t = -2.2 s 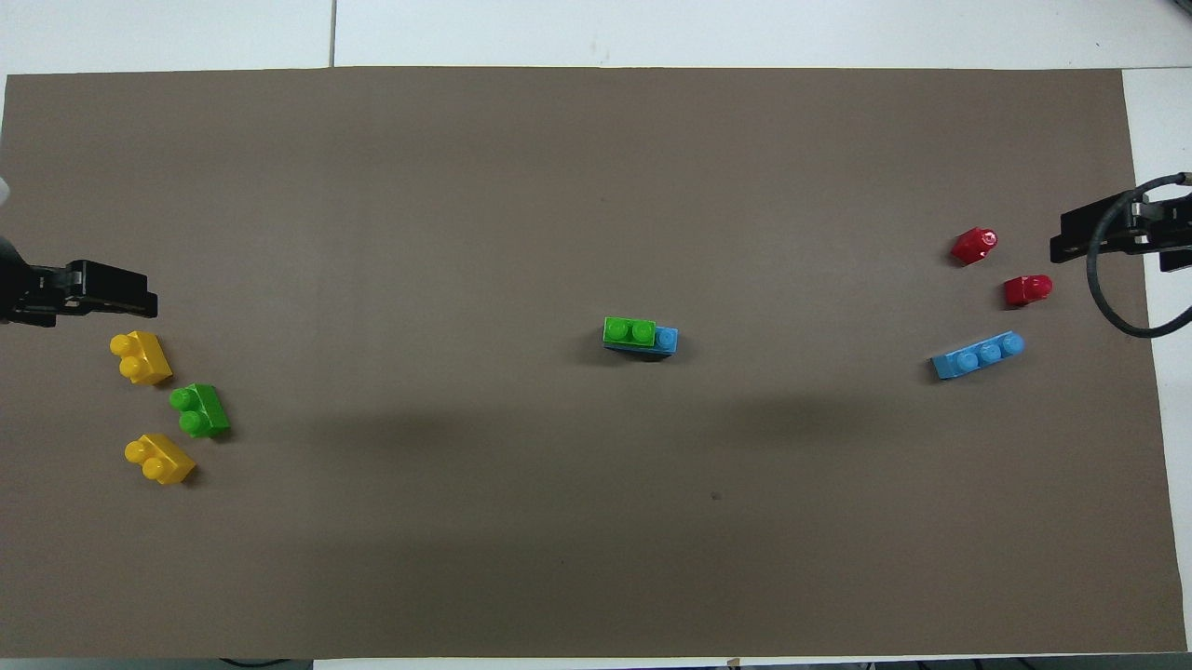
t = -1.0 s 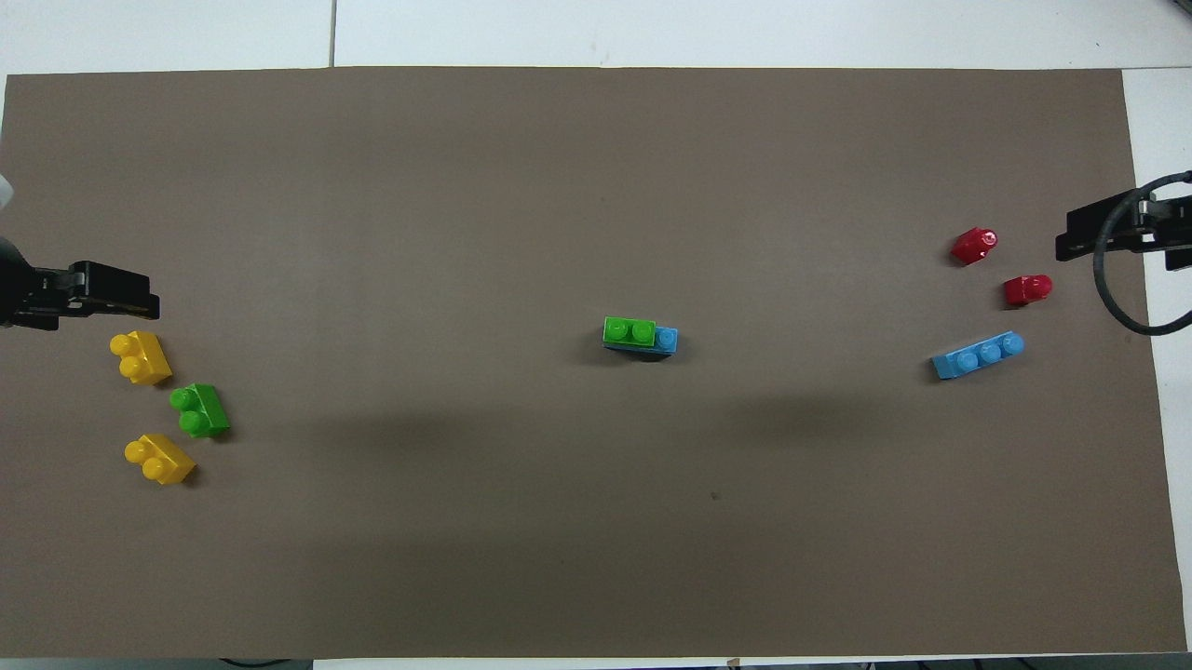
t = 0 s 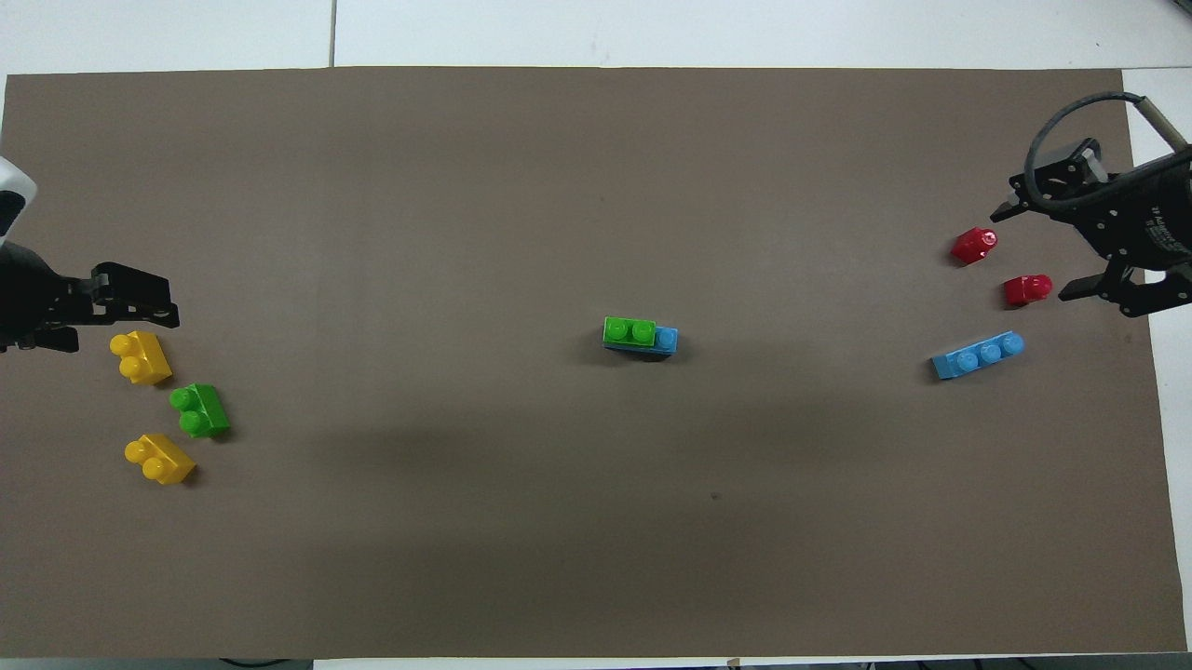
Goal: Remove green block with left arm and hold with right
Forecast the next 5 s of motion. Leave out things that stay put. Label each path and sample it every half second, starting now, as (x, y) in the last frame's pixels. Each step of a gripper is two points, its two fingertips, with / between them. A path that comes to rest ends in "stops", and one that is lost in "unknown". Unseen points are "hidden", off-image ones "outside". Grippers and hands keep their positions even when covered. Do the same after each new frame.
robot's left gripper: (167, 315)/(71, 339) (255, 315)/(169, 366) (367, 312)/(325, 396) (439, 314)/(429, 402) (505, 306)/(503, 387) (541, 282)/(544, 357) (579, 280)/(585, 351) (591, 280)/(599, 349) (597, 281)/(607, 349) (617, 294)/(626, 364) (613, 294)/(623, 362)
robot's right gripper: (1066, 287)/(1002, 216) (941, 321)/(901, 237) (847, 313)/(833, 228) (760, 318)/(755, 239) (731, 340)/(728, 267) (712, 353)/(710, 282) (687, 359)/(688, 289) (681, 352)/(684, 286) (667, 352)/(671, 287) (666, 348)/(668, 294) (664, 342)/(666, 300)

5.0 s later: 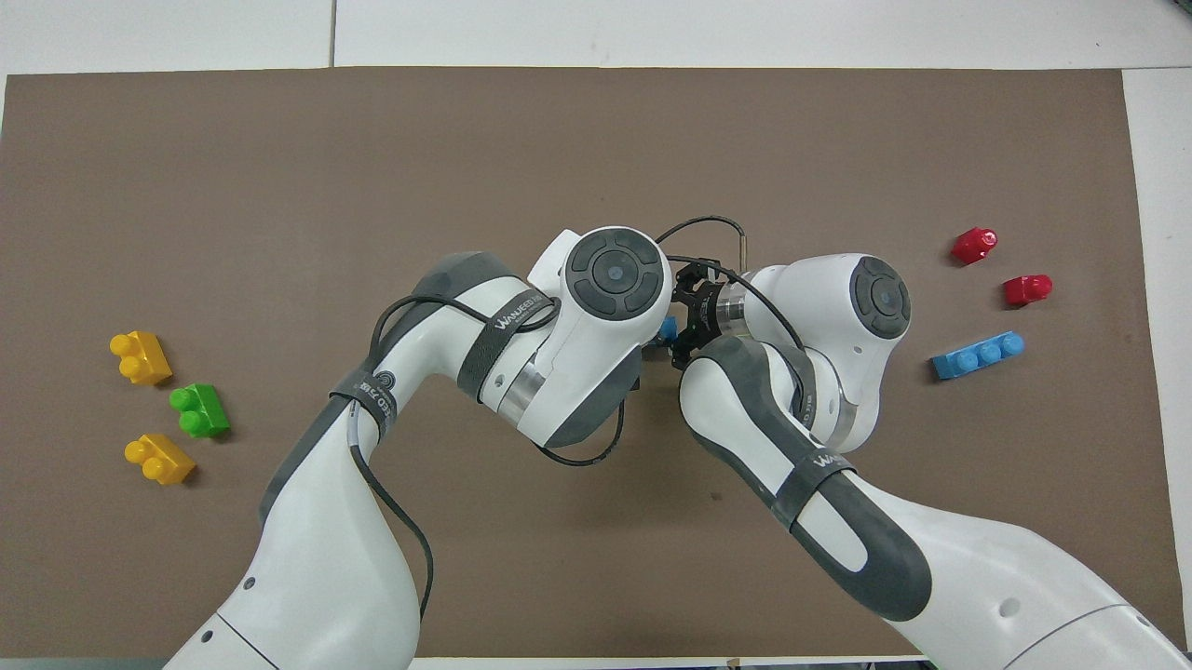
green block: hidden hidden hidden hidden hidden hidden (454, 276) (318, 264) (194, 283) (172, 296) (177, 300)
long blue block: (643, 335) hidden hidden hidden hidden (634, 320) (664, 305) (765, 268) (898, 268) (924, 272) (919, 274)
robot's left gripper: (613, 293)/(623, 362) (610, 297)/(620, 364) (611, 294)/(624, 361) (610, 302)/(620, 355) (609, 309)/(614, 333) (562, 281)/(569, 309) (449, 264)/(453, 295) (308, 244)/(302, 277) (201, 261)/(183, 289) (180, 273)/(160, 296) (177, 279)/(158, 299)
robot's right gripper: (665, 342)/(666, 299) (664, 331)/(666, 303) (658, 332)/(658, 308) (656, 333)/(656, 309) (655, 332)/(654, 308) (656, 329)/(655, 306) (676, 311)/(674, 286) (802, 273)/(798, 246) (926, 276)/(922, 250) (959, 281)/(955, 256) (946, 279)/(943, 255)

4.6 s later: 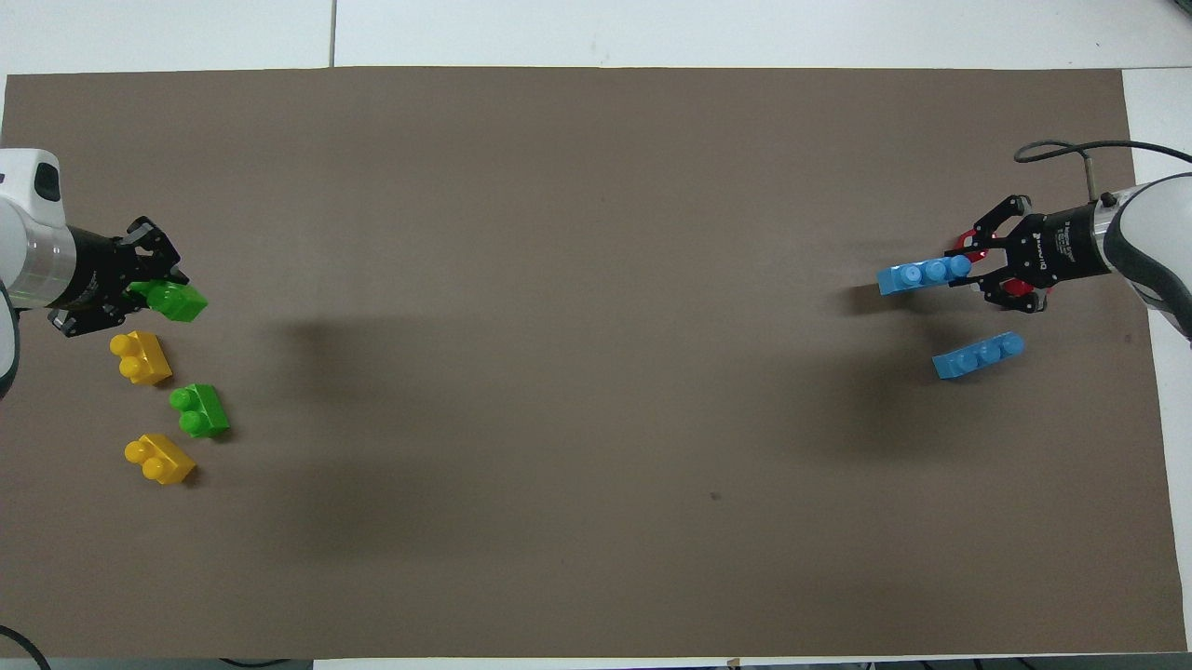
green block: (170, 300) (180, 300) (192, 305) (201, 308) (206, 307) stops
robot's left gripper: (175, 276)/(156, 298) (184, 279)/(165, 298) (204, 283)/(186, 300) (205, 289)/(187, 306) (210, 289)/(192, 306) (215, 284)/(186, 311) (230, 249)/(177, 290) (234, 225)/(162, 249) (218, 225)/(132, 235) (160, 241)/(56, 252) (164, 316)/(62, 326)
robot's right gripper: (953, 281)/(950, 256) (945, 279)/(942, 255) (942, 284)/(939, 260) (936, 284)/(933, 261) (932, 283)/(929, 259) (940, 298)/(932, 239) (961, 273)/(952, 207) (1004, 261)/(978, 186) (1066, 266)/(1003, 204) (1127, 286)/(1036, 257) (1142, 286)/(1046, 280)

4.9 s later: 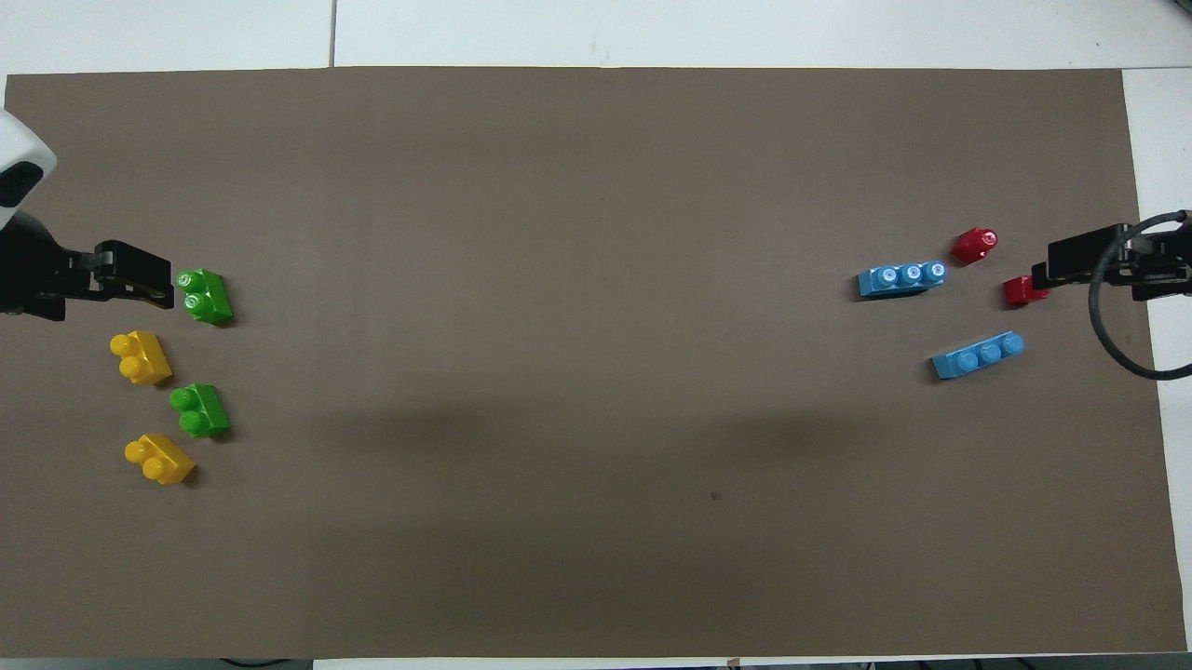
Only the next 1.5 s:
robot's left gripper: (162, 300)/(59, 312) (169, 328)/(68, 337) (159, 291)/(60, 303) (161, 292)/(62, 304)
robot's right gripper: (1136, 288)/(1041, 279) (1172, 270)/(1069, 266) stops

